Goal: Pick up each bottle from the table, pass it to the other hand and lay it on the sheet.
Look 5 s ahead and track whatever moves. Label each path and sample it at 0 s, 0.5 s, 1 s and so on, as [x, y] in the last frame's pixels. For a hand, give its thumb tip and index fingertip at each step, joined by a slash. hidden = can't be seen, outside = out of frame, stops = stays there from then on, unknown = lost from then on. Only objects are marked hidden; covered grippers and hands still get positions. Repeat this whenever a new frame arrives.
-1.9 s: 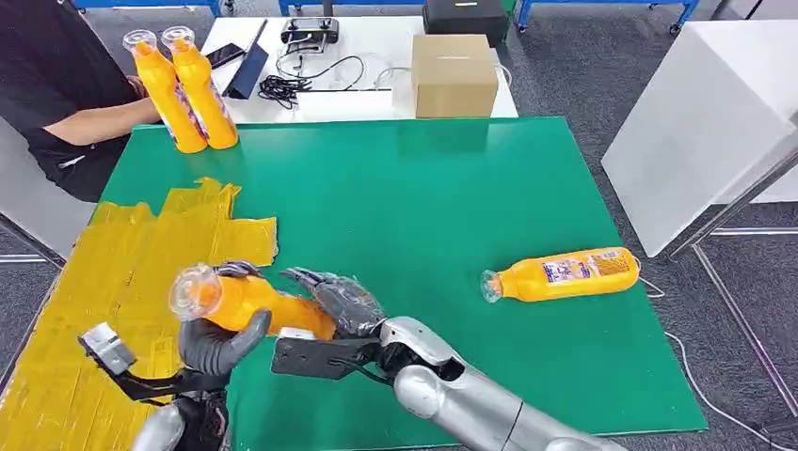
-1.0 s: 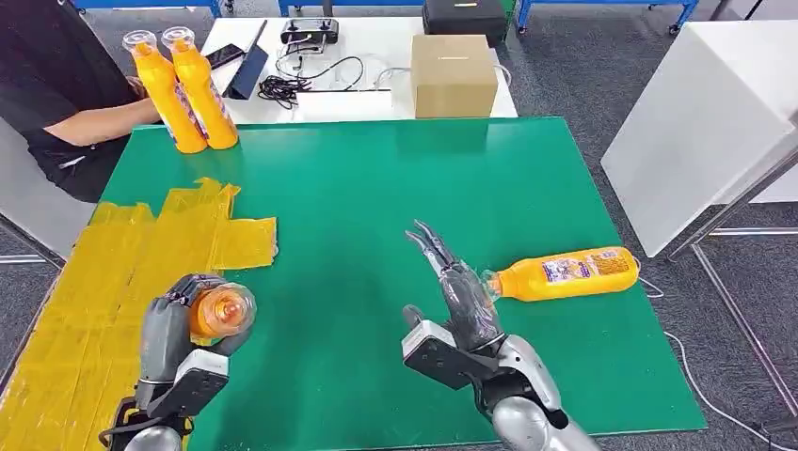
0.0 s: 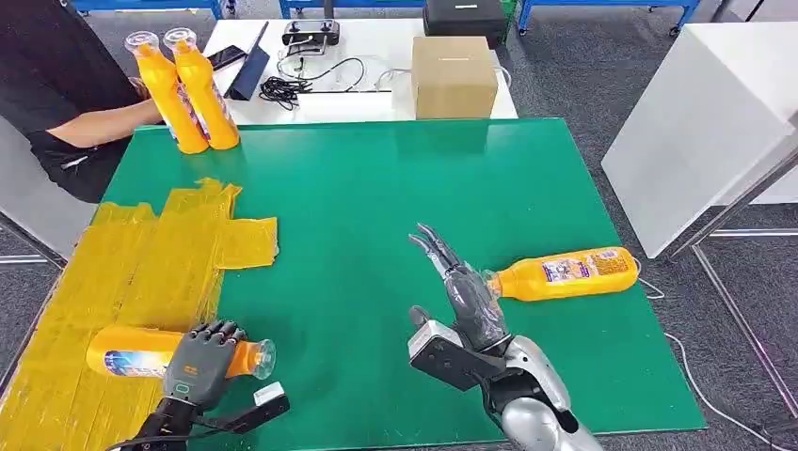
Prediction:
orange juice bottle: [178, 354] [193, 326] [193, 323] [188, 314] [139, 240] [133, 170] [141, 106] [142, 93] stops
left robot hand: [232, 376]/[238, 328] [251, 370]/[246, 303] [265, 372]/[247, 305] [127, 342]/[138, 256] [65, 341]/[97, 244] [61, 338]/[98, 240] [64, 331]/[103, 235] [67, 328]/[106, 233] [69, 326]/[110, 231] [71, 323]/[112, 229] [71, 318]/[113, 226]
right robot hand: [415, 310]/[410, 237] [415, 310]/[409, 235] [415, 311]/[410, 237] [458, 330]/[479, 256] [563, 362]/[584, 298] [618, 342]/[644, 288] [659, 309]/[691, 263] [649, 295]/[682, 252] [626, 285]/[658, 245] [604, 277]/[634, 238] [586, 279]/[609, 234]
human hand on the left: outside outside [140, 116]/[147, 126] [150, 227]/[171, 241] [118, 213]/[125, 241] [118, 163]/[121, 188] [128, 114]/[131, 131] outside outside outside outside

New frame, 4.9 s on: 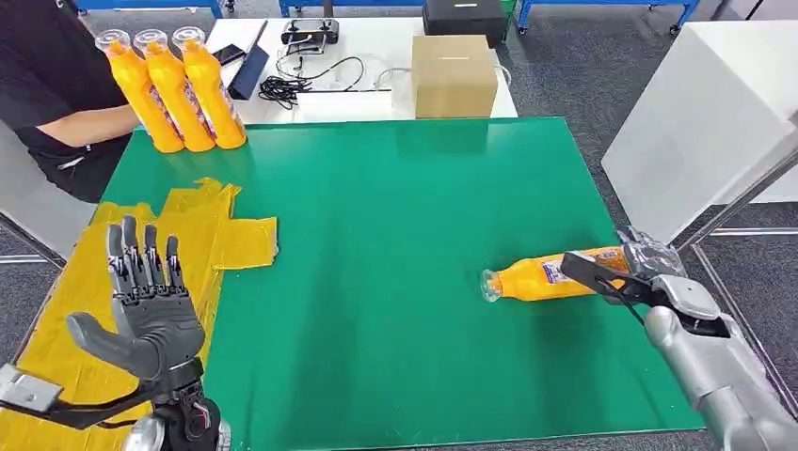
orange juice bottle: [562, 274] [547, 274] [542, 274] [535, 272] [527, 267] [506, 258] [453, 253] [393, 250] [334, 247] [293, 265] [258, 287]
left robot hand: [71, 319]/[113, 227] [71, 314]/[113, 222] [75, 310]/[117, 220] [79, 306]/[120, 219] [79, 306]/[120, 220] [83, 308]/[123, 223] [133, 309]/[152, 224] [196, 309]/[187, 224] [258, 309]/[222, 223] [266, 311]/[224, 225] [261, 315]/[217, 227]
right robot hand: [591, 277]/[618, 233] [564, 287]/[570, 240] [564, 293]/[566, 249] [562, 299]/[563, 255] [555, 302]/[557, 254] [532, 302]/[534, 249] [478, 305]/[485, 248] [418, 309]/[431, 248] [357, 313]/[377, 248] [330, 326]/[345, 259] [311, 341]/[317, 272]

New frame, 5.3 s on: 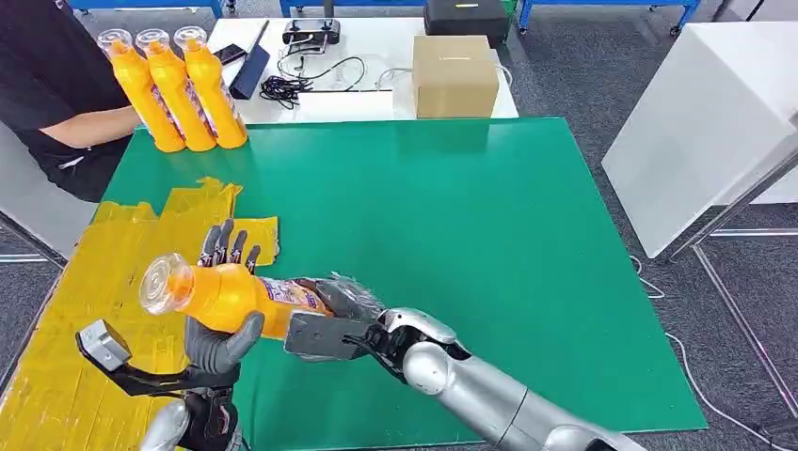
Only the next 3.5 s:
orange juice bottle: [237, 300] [233, 303] [232, 305] [241, 306] [234, 310] [223, 314] [214, 318] [206, 322]
left robot hand: [258, 316]/[213, 228] [260, 321]/[220, 255] [262, 325]/[219, 266] [279, 317]/[221, 267] [278, 319]/[220, 275] [263, 331]/[242, 282] [252, 341]/[256, 283] [250, 348]/[249, 277]
right robot hand: [299, 350]/[301, 280] [293, 353]/[293, 284] [292, 355]/[289, 287] [299, 342]/[307, 248] [346, 334]/[356, 227] [406, 323]/[395, 224] [440, 316]/[414, 223] [438, 315]/[408, 222]

